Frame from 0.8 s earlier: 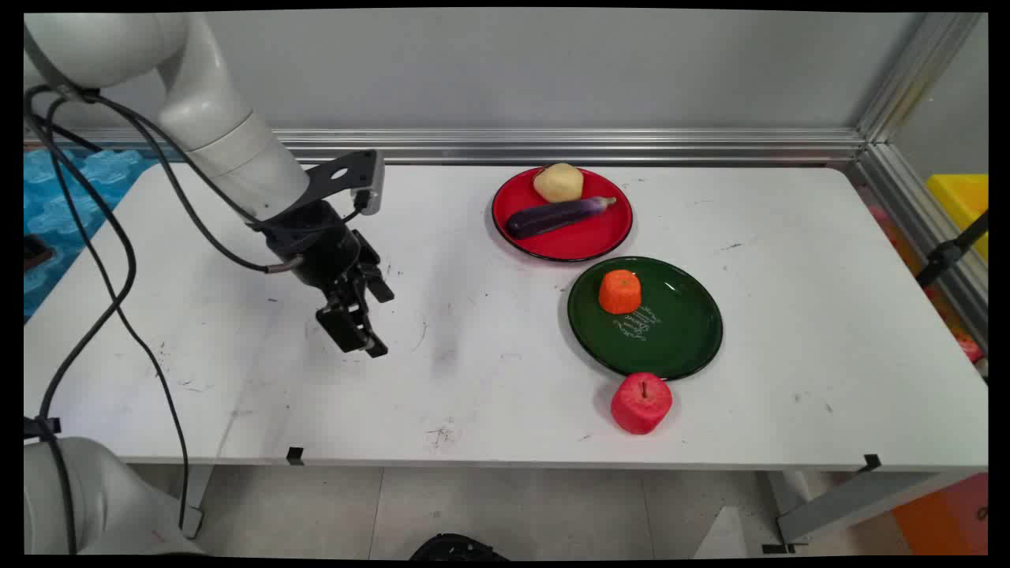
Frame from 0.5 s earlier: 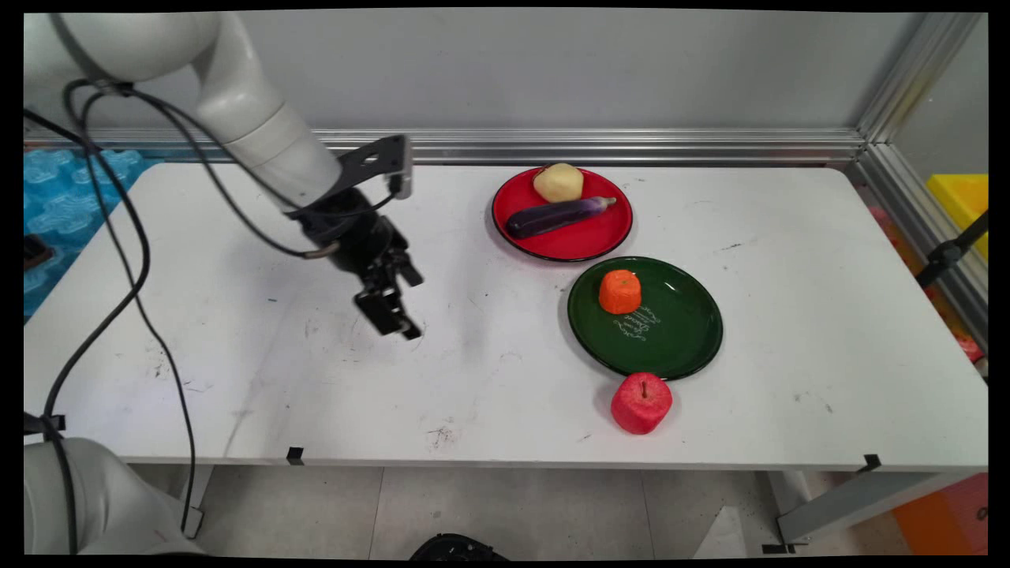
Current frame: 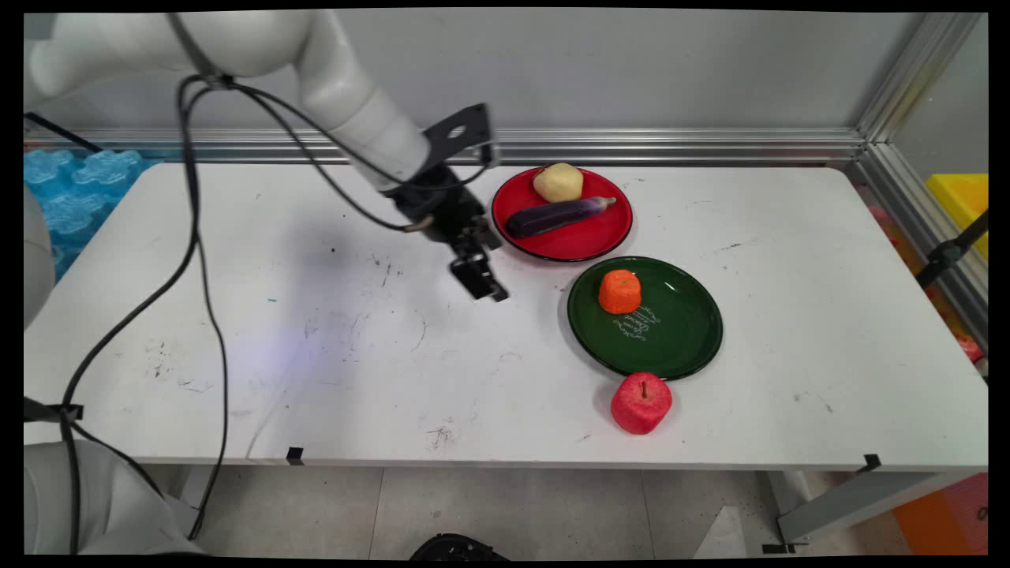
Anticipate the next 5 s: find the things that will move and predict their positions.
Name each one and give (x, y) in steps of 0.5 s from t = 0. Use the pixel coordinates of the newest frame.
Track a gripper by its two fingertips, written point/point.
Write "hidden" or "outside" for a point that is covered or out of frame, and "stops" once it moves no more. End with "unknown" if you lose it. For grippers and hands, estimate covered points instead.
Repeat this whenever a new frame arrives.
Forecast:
small orange fruit: (620, 292) (620, 292) (620, 292) (620, 292) (620, 292) (623, 291) (628, 275) (620, 251) (596, 235) (575, 224) (570, 230)
black robot gripper: (500, 297)/(496, 245) (576, 282)/(564, 231) (604, 291)/(589, 242) (625, 302)/(609, 254) (630, 307)/(618, 265) (631, 300)/(623, 272) (637, 282)/(628, 256) (629, 258)/(620, 233) (604, 243)/(597, 217) (582, 232)/(576, 207) (576, 238)/(571, 213)

